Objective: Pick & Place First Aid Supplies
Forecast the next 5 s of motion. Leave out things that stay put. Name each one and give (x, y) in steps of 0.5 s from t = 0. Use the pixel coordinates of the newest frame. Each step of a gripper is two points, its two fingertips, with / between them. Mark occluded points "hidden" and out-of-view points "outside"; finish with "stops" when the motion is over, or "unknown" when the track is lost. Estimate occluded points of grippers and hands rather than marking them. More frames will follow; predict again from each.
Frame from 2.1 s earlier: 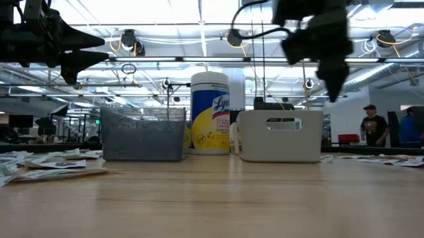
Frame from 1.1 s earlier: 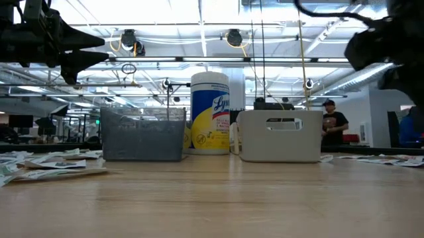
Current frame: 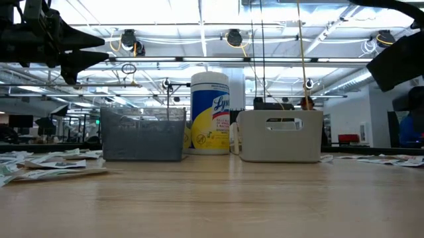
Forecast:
small white packet: hidden hidden hidden hidden (298, 81) (273, 99) (267, 110) hidden hidden hidden hidden
robot's right gripper: outside outside outside (379, 69)/(379, 69) (303, 94)/(303, 94) (278, 94)/(278, 94) (274, 123)/(274, 123) (270, 124)/(273, 126) (276, 102)/(286, 107) (333, 77)/(343, 84) outside

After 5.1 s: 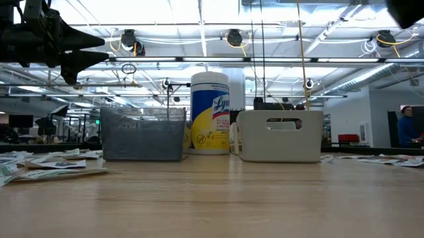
small white packet: hidden hidden hidden hidden hidden hidden (326, 81) (301, 96) (276, 110) hidden hidden
robot's right gripper: outside outside outside outside outside outside (350, 78)/(350, 78) (291, 95)/(291, 95) (286, 121)/(286, 121) (276, 130)/(279, 132) (281, 113)/(286, 118)

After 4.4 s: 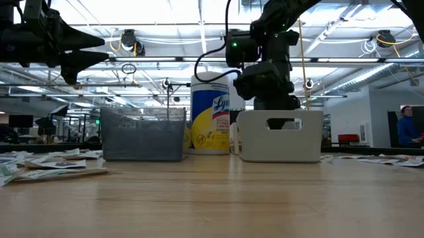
robot's right gripper: (277, 131)/(279, 132) (279, 122)/(284, 127) (318, 89)/(317, 98) outside/(406, 97) outside outside outside outside outside outside outside

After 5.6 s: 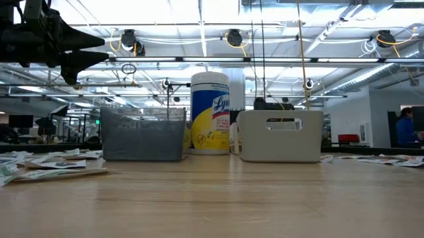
small white packet: hidden hidden hidden hidden hidden (347, 87) (284, 99) (279, 116) hidden hidden hidden
robot's right gripper: outside outside outside outside outside (343, 87)/(343, 87) (290, 96)/(290, 96) (282, 122)/(282, 122) (278, 132)/(279, 134) (270, 113)/(285, 115) (315, 69)/(335, 75)

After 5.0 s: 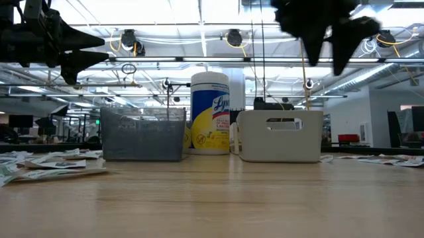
flat wrapped bandage: hidden hidden hidden hidden hidden hidden hidden (370, 103) (340, 107) (310, 111) hidden
Lysol wipes canister: (210, 113) (210, 113) (210, 113) (210, 113) (210, 113) (210, 113) (210, 113) (210, 113) (210, 113) (207, 113) (201, 114)
robot's right gripper: (315, 69)/(335, 75) outside outside outside outside outside outside (421, 101)/(421, 101) (336, 106)/(336, 106) (310, 116)/(310, 116) (283, 116)/(283, 116)

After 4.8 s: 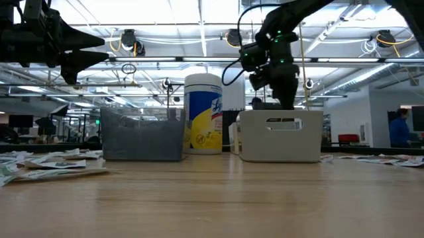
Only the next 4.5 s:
robot's right gripper: (291, 114)/(291, 114) (275, 124)/(275, 124) (276, 133)/(275, 133) (278, 133)/(277, 132) (272, 112)/(280, 110) (285, 104)/(295, 102) (295, 122)/(304, 120) (306, 143)/(315, 141) (312, 147)/(313, 147) (316, 138)/(316, 138)

